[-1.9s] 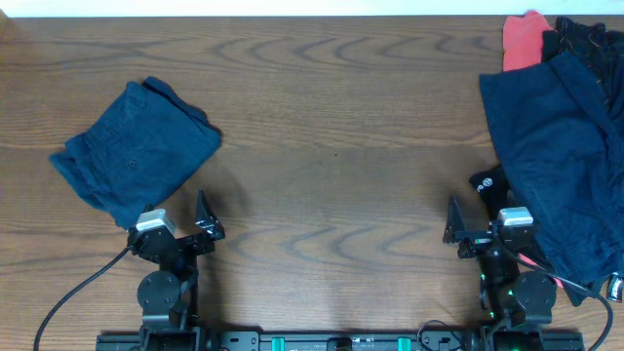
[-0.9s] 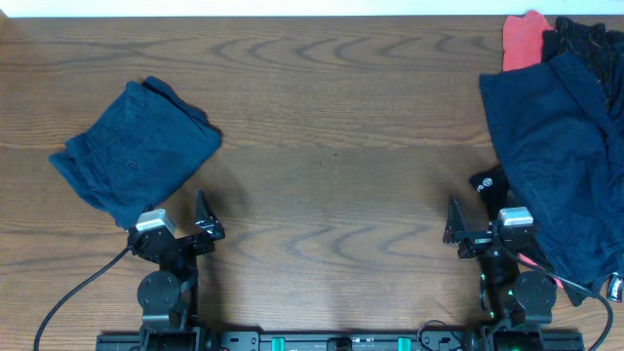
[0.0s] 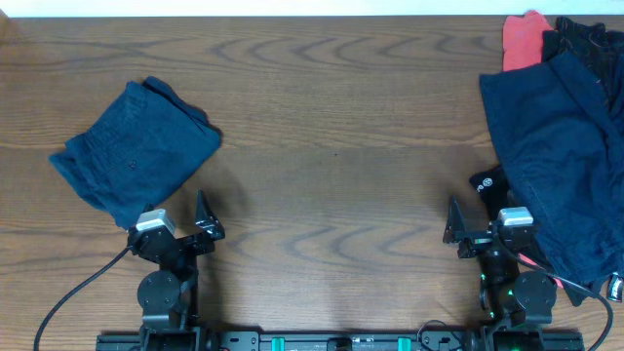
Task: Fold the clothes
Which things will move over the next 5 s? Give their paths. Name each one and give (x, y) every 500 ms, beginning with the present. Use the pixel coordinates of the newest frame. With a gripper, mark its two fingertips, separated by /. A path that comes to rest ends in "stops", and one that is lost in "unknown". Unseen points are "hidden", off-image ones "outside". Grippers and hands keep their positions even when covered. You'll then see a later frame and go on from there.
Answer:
navy blue shorts: (565, 161) (565, 161) (565, 161) (565, 161) (565, 161) (565, 161) (565, 161) (561, 160) (537, 158) (499, 155) (446, 148)
robot's left gripper: (152, 206)/(200, 192) (152, 206)/(200, 192) (154, 205)/(201, 192) (151, 205)/(202, 192) (164, 187)/(214, 173) (176, 192)/(224, 179) stops
robot's right gripper: (452, 197)/(506, 192) (452, 197)/(506, 192) (452, 196)/(506, 191) (471, 184)/(530, 185) (479, 165)/(534, 170) (502, 192)/(541, 200) (523, 202)/(549, 208) (533, 204)/(533, 204) (495, 148)/(495, 148) (379, 131)/(379, 131) (325, 143)/(366, 124)

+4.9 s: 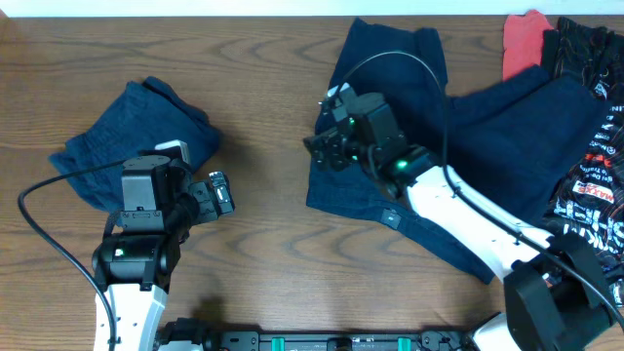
navy blue shorts: (447, 148) (445, 148) (445, 148) (447, 148) (390, 132) (369, 129) (357, 127) (357, 127) (357, 127) (357, 127) (348, 131)
folded navy garment: (137, 150) (137, 150) (137, 150) (137, 150) (137, 150) (137, 150) (137, 150) (111, 148) (105, 147) stops
robot's left gripper: (178, 192)/(225, 180) (207, 193)/(249, 180) (281, 190)/(320, 183) (321, 192)/(326, 191) (269, 100)/(273, 99) (190, 122)/(233, 108) (209, 162)/(231, 156) (183, 143)/(212, 129) (279, 205)/(307, 193) (320, 228)/(335, 223) (263, 217)/(265, 216)
robot's right gripper: (308, 141)/(347, 120) (438, 133)/(490, 132) (474, 149)/(527, 156) (474, 150)/(527, 157) stops

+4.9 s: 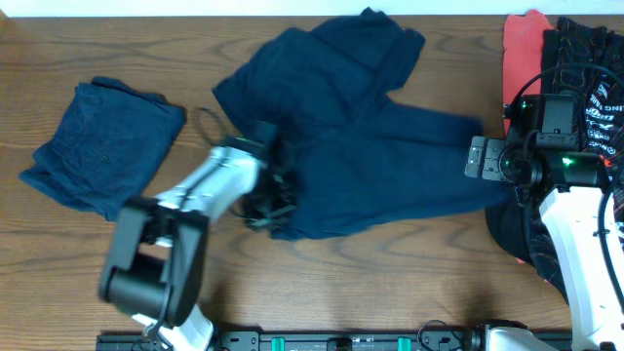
navy blue shorts: (349, 131) (342, 131) (334, 132) (329, 134) (327, 136) (326, 137) (324, 138) (318, 141) stops
robot's left gripper: (278, 223)/(278, 223) (220, 240)/(260, 214) (232, 241)/(261, 217) (235, 221)/(246, 211) (239, 220)/(241, 218) (239, 221)/(240, 220) (239, 224)/(240, 223) (235, 233)/(236, 232) stops
robot's right gripper: (473, 154)/(527, 161) (460, 171)/(512, 178) (457, 172)/(507, 181) (459, 188)/(503, 219) (443, 220)/(478, 258) (436, 228)/(460, 262) (446, 240)/(446, 240) (450, 237)/(450, 237) (434, 225)/(454, 248) (435, 218)/(455, 245) (431, 228)/(439, 239)

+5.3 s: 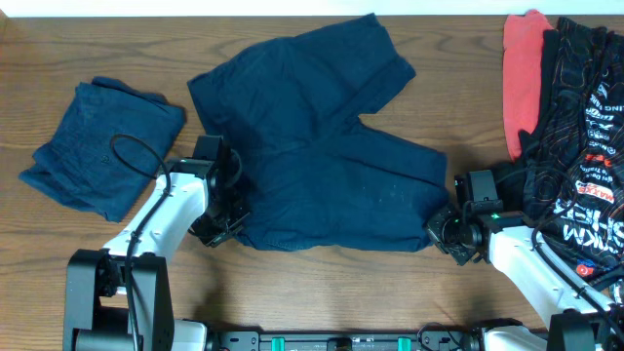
navy blue shorts: (317, 142) (318, 149) (319, 166) (315, 155) (306, 152) (304, 152) (301, 151) (306, 152) (345, 161) (356, 164) (357, 165)
robot's left gripper: (234, 233)/(235, 233) (246, 245)/(247, 244) (234, 255)/(235, 255) (202, 208)/(203, 207) (195, 177)/(196, 176) (175, 165)/(190, 144) (198, 176)/(217, 160) (212, 192)/(230, 178) (211, 216)/(239, 199) (224, 207)/(262, 185) (255, 188)/(273, 177)
robot's right gripper: (433, 236)/(433, 236) (472, 207)/(472, 207) (490, 135)/(490, 135) (417, 61)/(417, 61) (383, 61)/(383, 61) (358, 61)/(399, 57) (394, 104)/(432, 106) (390, 118)/(415, 120) (458, 163)/(458, 163) (458, 134)/(499, 150) (458, 133)/(471, 136)

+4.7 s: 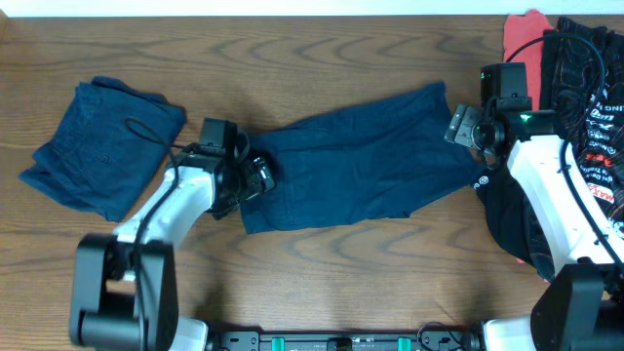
navy blue shorts: (356, 164) (358, 166) (338, 171) (330, 174) (333, 176) (336, 177) (345, 180) (355, 184) (360, 185) (362, 185) (363, 190)
robot's left gripper: (233, 202)/(270, 182) (265, 190)/(266, 190) (252, 186)/(253, 185) (248, 161)/(249, 160) (243, 156)/(244, 155) (270, 139)/(271, 138) (341, 161)/(342, 160) (367, 164)/(378, 161) (331, 166)/(347, 161) (289, 145)/(307, 137) (298, 187)/(308, 183)
robot's right gripper: (459, 127)/(501, 141) (443, 135)/(443, 135) (375, 157)/(375, 157) (282, 207)/(282, 207) (332, 167)/(335, 166) (386, 189)/(387, 189) (388, 200)/(390, 200) (389, 200)/(390, 200) (435, 169)/(447, 170) (398, 168)/(406, 167) (403, 219)/(411, 219)

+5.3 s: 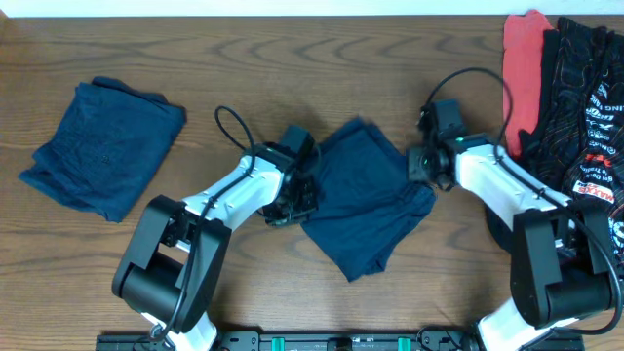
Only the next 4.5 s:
navy blue shorts: (364, 198) (359, 203) (358, 203) (356, 210) (361, 206) (354, 203) (346, 201) (339, 198) (191, 134) (127, 132)
robot's left gripper: (301, 222)/(302, 221) (278, 171)/(321, 163) (279, 150)/(316, 150) (296, 212)/(305, 211) (285, 218)/(324, 214) (291, 180)/(328, 180) (305, 177)/(337, 178) (302, 172)/(303, 172) (143, 101)/(144, 101) (80, 154)/(82, 152)
robot's right gripper: (416, 164)/(429, 165) (419, 157)/(438, 157) (394, 197)/(411, 196) (388, 214)/(407, 213) (398, 179)/(421, 178) (398, 181)/(422, 179) (399, 183)/(422, 181) (404, 187)/(421, 186) (424, 175)/(444, 175) (425, 184)/(446, 184)

